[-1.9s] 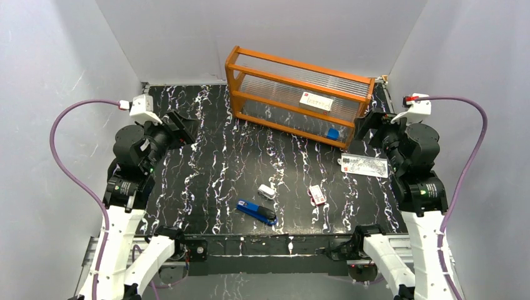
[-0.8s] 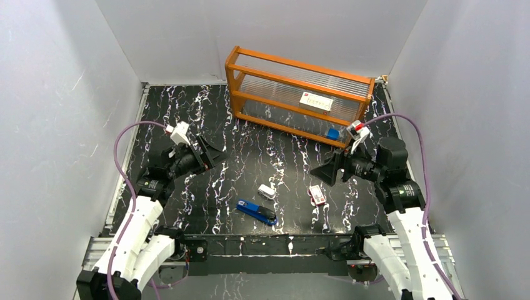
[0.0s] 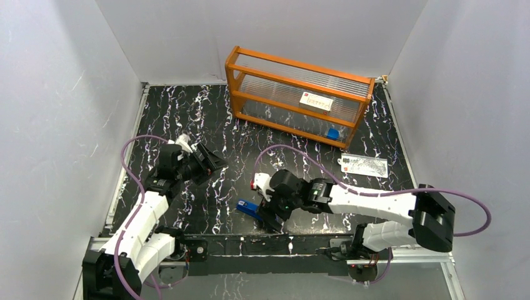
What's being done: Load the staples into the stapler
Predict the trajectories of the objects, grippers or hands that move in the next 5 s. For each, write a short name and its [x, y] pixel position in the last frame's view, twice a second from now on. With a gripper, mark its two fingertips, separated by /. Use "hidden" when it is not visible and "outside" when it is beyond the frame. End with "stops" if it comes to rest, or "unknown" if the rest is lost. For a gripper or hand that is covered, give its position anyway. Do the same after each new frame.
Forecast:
blue stapler: [256, 212] [256, 212] [251, 209] [240, 196] [235, 188] [232, 185] [232, 185] [232, 186] [231, 184] [234, 182] [241, 179]
robot's left gripper: [215, 172]/[226, 162] [214, 177]/[226, 166] [211, 184]/[223, 172] [202, 184]/[214, 170] [219, 195]/[229, 182] [227, 198]/[232, 190] [232, 193]/[233, 192] [230, 196]/[231, 194] [230, 192]/[231, 191] [235, 196]/[236, 195] [239, 198]/[240, 197]
robot's right gripper: [265, 224]/[274, 206] [266, 222]/[273, 207] [264, 216]/[267, 210] [248, 197]/[253, 193] [241, 187]/[246, 185] [237, 185]/[243, 185] [237, 186]/[242, 187] [241, 182]/[246, 182] [242, 170]/[247, 169] [249, 168]/[254, 166] [257, 158]/[262, 156]

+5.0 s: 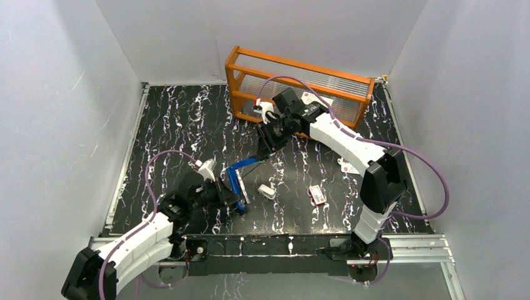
blue stapler: [241, 179] [244, 179] [245, 179] [247, 181] [247, 185] [250, 206] [252, 201] [251, 194] [250, 190] [248, 189] [242, 185]
small white stapler: [267, 191] [267, 191] [267, 191] [267, 191] [267, 198] [268, 229] [277, 243] stops
robot's left gripper: [239, 198]/[240, 198] [241, 202]/[242, 201] [241, 204]/[243, 203] [243, 207]/[245, 207] [243, 210]/[244, 209] [244, 212]/[245, 212] [246, 205]/[247, 204] [247, 193]/[248, 192] [247, 193]/[248, 192] [245, 194]/[246, 193] [239, 196]/[243, 189]
robot's right gripper: [258, 157]/[262, 154] [258, 150]/[263, 147] [257, 147]/[262, 144] [253, 143]/[259, 142] [249, 140]/[259, 139] [251, 141]/[266, 139] [255, 175]/[269, 172] [249, 187]/[262, 188] [248, 190]/[261, 193] [251, 193]/[257, 194] [246, 186]/[251, 186]

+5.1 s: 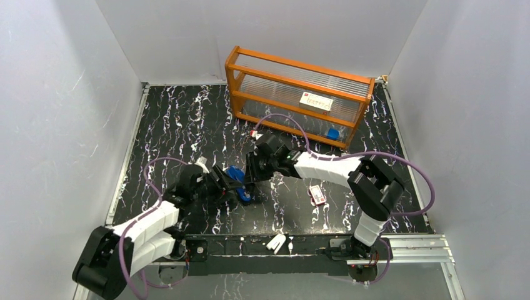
small white stapler: [277, 243] [277, 243] [277, 243] [277, 243] [277, 243] [274, 237] [268, 217] [259, 186] [259, 193] [265, 207] [265, 210]
robot's left gripper: [233, 193]/[241, 184] [203, 189]/[216, 177] [199, 187]/[214, 176] [204, 185]/[219, 175] [206, 185]/[221, 177] [205, 185]/[221, 177] [220, 187]/[233, 182] [242, 192]/[252, 188] [244, 188]/[255, 186] [237, 185]/[251, 182] [237, 182]/[251, 179]
robot's right gripper: [244, 182]/[250, 181] [237, 187]/[246, 182] [260, 199]/[277, 195] [274, 232]/[295, 231] [272, 237]/[289, 241] [271, 239]/[282, 242] [268, 208]/[276, 211] [255, 180]/[261, 182] [256, 185]/[261, 187] [263, 203]/[267, 204] [261, 202]/[269, 203]

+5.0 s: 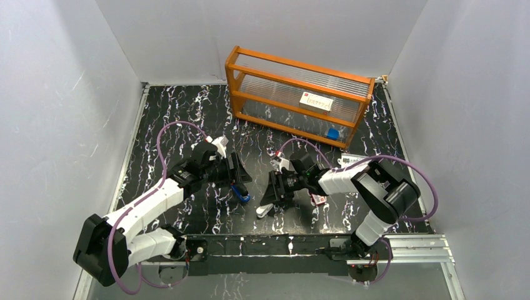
red and white staple box: [317, 195] [317, 195] [317, 195] [317, 195] [316, 196] [314, 194] [290, 177] [285, 179] [279, 181] [277, 184] [278, 186]
robot's left gripper: [237, 182]/[251, 179] [239, 181]/[253, 178] [244, 174]/[259, 172] [245, 172]/[260, 169] [246, 172]/[260, 170] [249, 173]/[264, 169] [257, 169]/[264, 163] [264, 170]/[267, 167] [269, 174]/[271, 171] [271, 175]/[273, 173] [268, 184]/[271, 182]
robot's right gripper: [261, 203]/[269, 203] [280, 181]/[298, 180] [308, 194]/[329, 195] [309, 196]/[325, 195] [308, 195]/[321, 193] [310, 196]/[319, 194] [285, 176]/[292, 171] [277, 181]/[282, 175] [273, 183]/[278, 176] [273, 185]/[278, 179] [272, 187]/[277, 179]

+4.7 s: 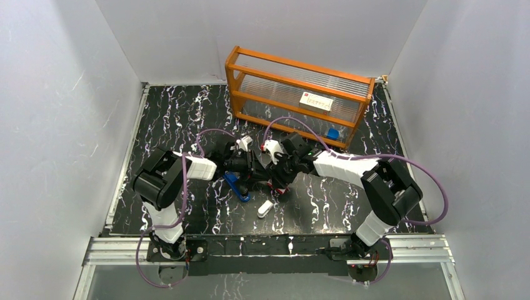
robot's right gripper: [273, 186]/[278, 179] [271, 190]/[278, 179] [272, 190]/[277, 181] [272, 190]/[276, 181] [269, 190]/[276, 178] [278, 195]/[285, 182] [279, 192]/[282, 185] [275, 191]/[279, 182] [276, 194]/[285, 178] [282, 192]/[292, 175] [285, 197]/[294, 181]

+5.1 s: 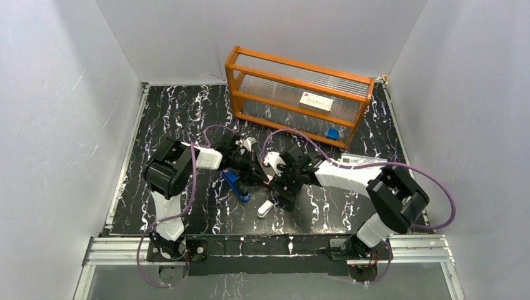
blue stapler: [236, 185] [236, 185] [236, 185] [236, 185] [236, 185] [236, 185] [236, 185] [236, 185] [235, 182] [233, 177] [231, 172]
red and white staple box: [273, 184] [272, 184] [269, 182] [264, 177] [255, 171] [247, 165] [244, 162] hidden hidden hidden [244, 162]
robot's left gripper: [268, 180]/[269, 179] [267, 180]/[268, 179] [265, 177]/[266, 177] [259, 173]/[260, 173] [251, 167]/[252, 166] [241, 163]/[246, 159] [213, 141]/[227, 137] [201, 179]/[215, 169] [217, 193]/[224, 185] [222, 199]/[230, 189] [227, 197]/[233, 183]
robot's right gripper: [283, 196]/[292, 180] [283, 192]/[287, 184] [282, 190]/[286, 183] [282, 190]/[286, 183] [283, 190]/[287, 183] [285, 191]/[294, 175] [273, 172]/[287, 159] [243, 195]/[258, 182] [238, 194]/[247, 187] [240, 185]/[246, 182] [236, 178]/[242, 178]

